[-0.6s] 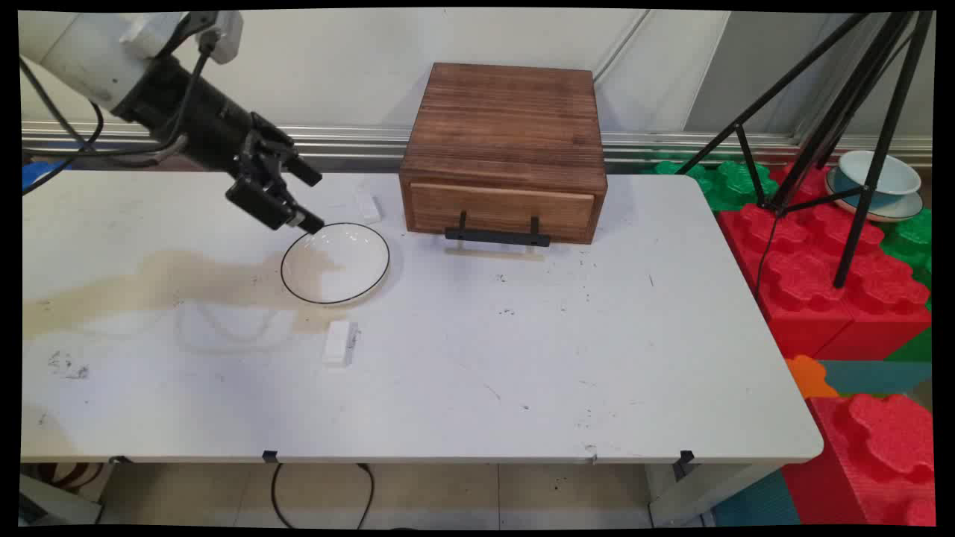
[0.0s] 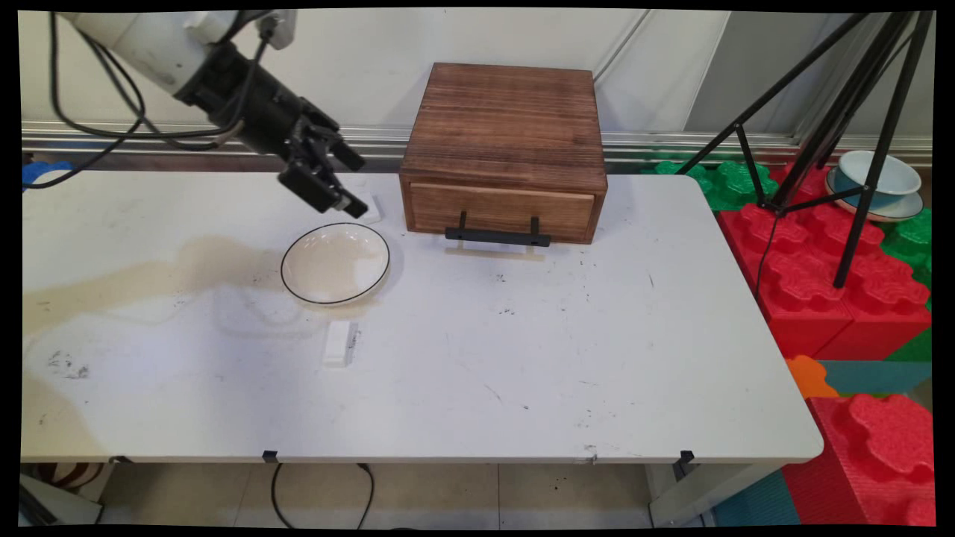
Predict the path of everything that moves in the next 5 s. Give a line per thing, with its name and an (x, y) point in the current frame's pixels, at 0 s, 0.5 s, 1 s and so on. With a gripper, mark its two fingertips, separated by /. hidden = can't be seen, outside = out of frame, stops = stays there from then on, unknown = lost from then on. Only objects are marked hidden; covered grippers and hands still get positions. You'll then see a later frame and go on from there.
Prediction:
black robot gripper: (361, 210)/(360, 164) (398, 224)/(396, 178) (436, 238)/(433, 192) (468, 251)/(466, 205) (477, 259)/(476, 213) (480, 263)/(481, 217) (481, 266)/(484, 221) (483, 270)/(486, 227) (486, 276)/(489, 233) (489, 291)/(492, 244) (491, 309)/(492, 261)

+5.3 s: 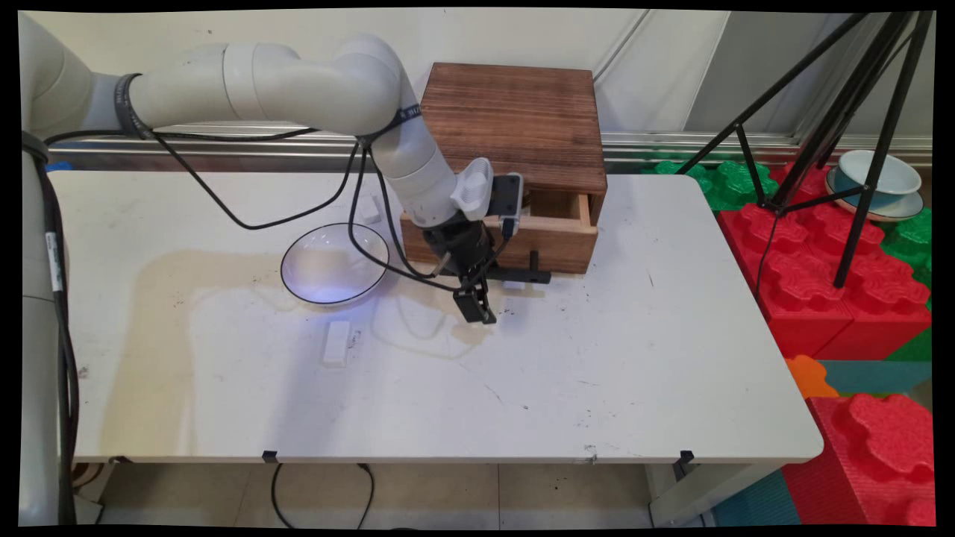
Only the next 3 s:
wooden drawer with black handle: (498, 230) (498, 237) (497, 246) (496, 256) (495, 265) (494, 276) (493, 282)
silver table knife: hidden hidden hidden hidden (485, 243) (483, 258) (481, 266)
silver fork: hidden hidden hidden hidden (482, 270) (481, 285) (480, 294)
long white cutlery rest: hidden (519, 210) (518, 223) (516, 237) (515, 251) (515, 265) (515, 274)
black robot gripper: (491, 319)/(492, 270) (491, 339)/(491, 287) (490, 364)/(490, 309) (489, 389)/(488, 331) (488, 415)/(486, 354) (485, 440)/(485, 376) (480, 456)/(481, 389)

